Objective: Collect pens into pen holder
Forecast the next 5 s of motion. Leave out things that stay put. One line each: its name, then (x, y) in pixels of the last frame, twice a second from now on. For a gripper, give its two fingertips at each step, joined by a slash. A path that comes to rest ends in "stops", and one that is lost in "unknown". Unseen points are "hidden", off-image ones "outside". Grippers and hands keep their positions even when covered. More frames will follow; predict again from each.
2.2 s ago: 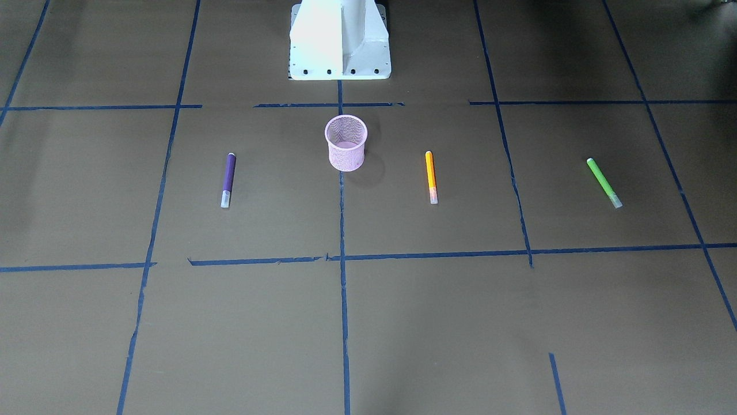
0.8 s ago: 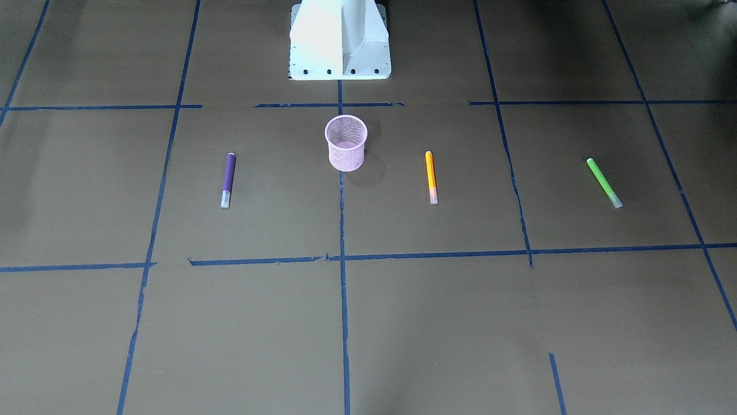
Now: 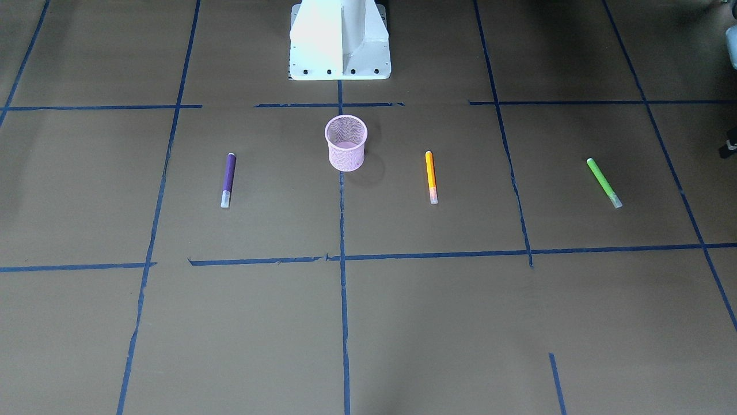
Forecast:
robot's left gripper: outside/(723, 155) (696, 179)/(654, 177) (650, 181)/(610, 181) (637, 183)/(597, 183) (637, 189)/(597, 188) (636, 195)/(597, 195) (633, 193)/(595, 195) (634, 196)/(597, 198) (632, 201)/(596, 203) (625, 202)/(590, 205) (625, 202)/(590, 205)

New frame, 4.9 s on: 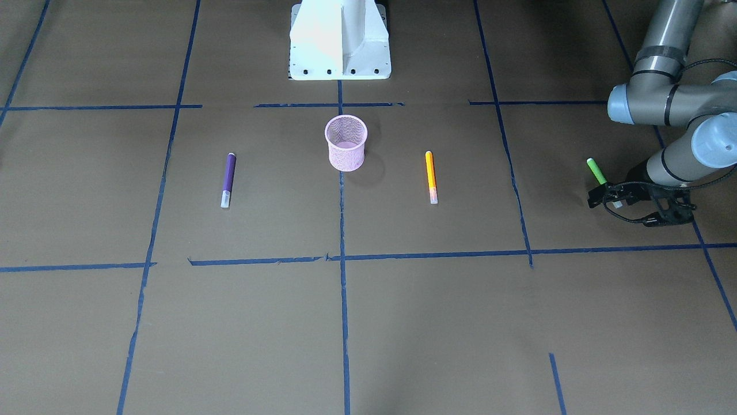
green pen: (605, 183) (604, 183) (604, 182) (601, 182) (598, 183) (597, 192) (597, 201) (546, 204) (459, 203) (403, 185) (370, 154)
robot's left gripper: (625, 202)/(590, 205) (625, 202)/(590, 205) (620, 204)/(593, 205) (611, 205)/(598, 206) (606, 205)/(600, 206) (613, 208)/(607, 208) (619, 219)/(611, 218) (574, 246)/(566, 244) (469, 238)/(460, 235) (377, 198)/(369, 194) (348, 150)/(340, 146)

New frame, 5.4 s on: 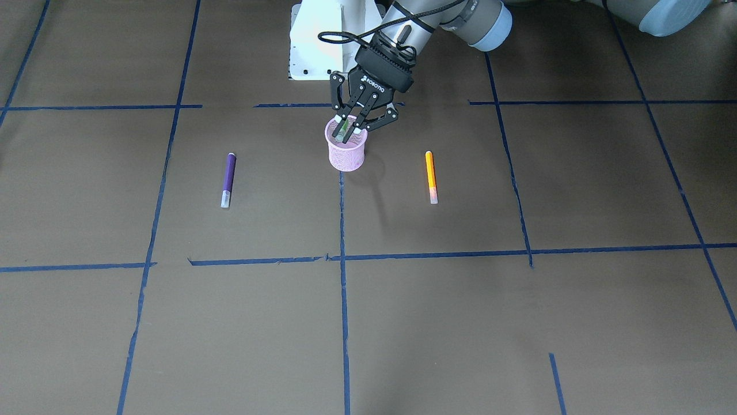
green pen: (344, 129) (346, 135) (347, 142) stops
robot's left gripper: (341, 142)/(334, 138) (346, 151)/(339, 146) (346, 155)/(340, 151) (350, 155)/(331, 143) (361, 154)/(323, 129) (394, 174)/(352, 154) (437, 182)/(394, 169) (458, 178)/(415, 170) (463, 177)/(422, 171) (464, 183)/(424, 178) (462, 196)/(424, 191)

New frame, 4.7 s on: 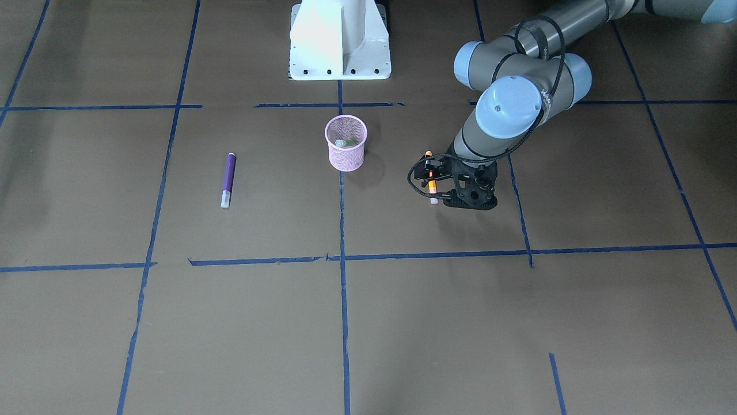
yellow pen: hidden hidden (77, 189) (189, 171) (283, 145) (327, 132) (348, 130) (356, 133) (355, 138) stops
robot's right gripper: outside outside (82, 189)/(72, 194) (193, 174)/(183, 179) (295, 144)/(286, 149) (342, 131)/(334, 135) (360, 126)/(353, 130) (361, 133)/(353, 136) (361, 135)/(353, 139) (369, 129)/(340, 142) (365, 129)/(325, 148)

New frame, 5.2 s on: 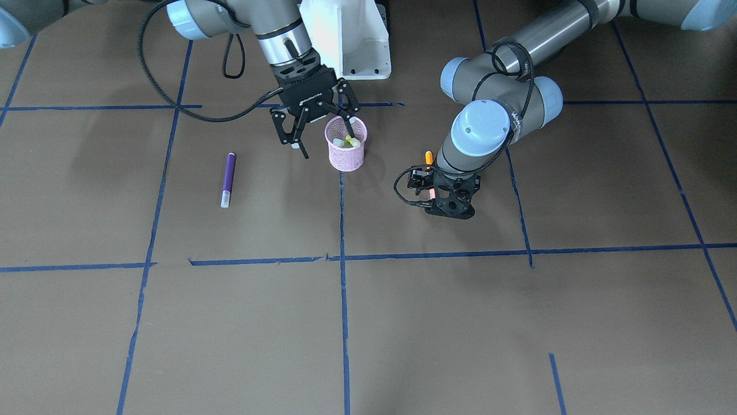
orange pen: (432, 178) (434, 178) (437, 178) (441, 184) (442, 188) (432, 181) (416, 175) (396, 171) (382, 163) (381, 148) (370, 142)
robot's left gripper: (451, 197)/(416, 191) (449, 197)/(421, 193) (437, 197)/(431, 196) (439, 200)/(432, 199) (448, 209)/(441, 207) (436, 196)/(428, 194) (418, 190)/(409, 187) (397, 187)/(388, 184) (389, 176)/(380, 173) (389, 158)/(380, 154) (361, 135)/(353, 132)
robot's right gripper: (351, 138)/(309, 157) (320, 150)/(275, 169) (312, 154)/(265, 172) (291, 162)/(243, 179) (256, 174)/(208, 185) (246, 188)/(200, 194) (241, 193)/(198, 197) (243, 189)/(201, 193) (243, 189)/(203, 195) stops

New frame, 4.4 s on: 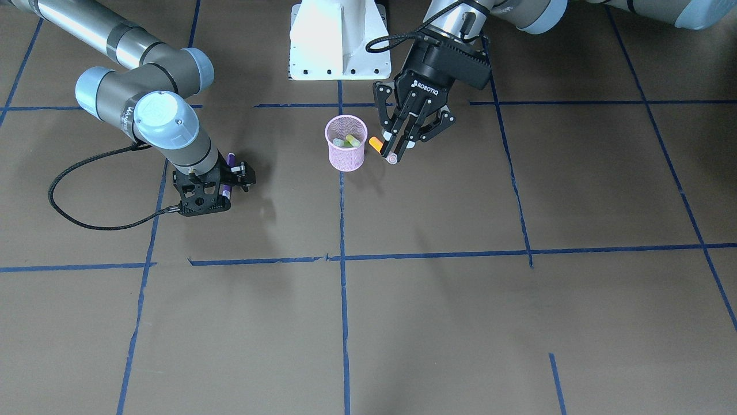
orange pen: (383, 150) (373, 143) (362, 137) (352, 131) (350, 136) (349, 143) stops
robot's left gripper: (391, 162)/(383, 159) (364, 139)/(356, 135) (359, 131)/(351, 128) (356, 139)/(349, 136) (355, 140)/(347, 137) (368, 138)/(332, 125) (375, 138)/(332, 121) (423, 167)/(378, 153) (504, 185)/(454, 173) (586, 201)/(535, 189) (682, 226)/(631, 216)
robot's right gripper: (245, 189)/(205, 195) (247, 188)/(207, 194) (248, 188)/(208, 194) (248, 188)/(208, 194) (249, 187)/(209, 193) (250, 187)/(211, 193) (250, 188)/(212, 193) (248, 189)/(214, 193) (237, 193)/(225, 195) stops

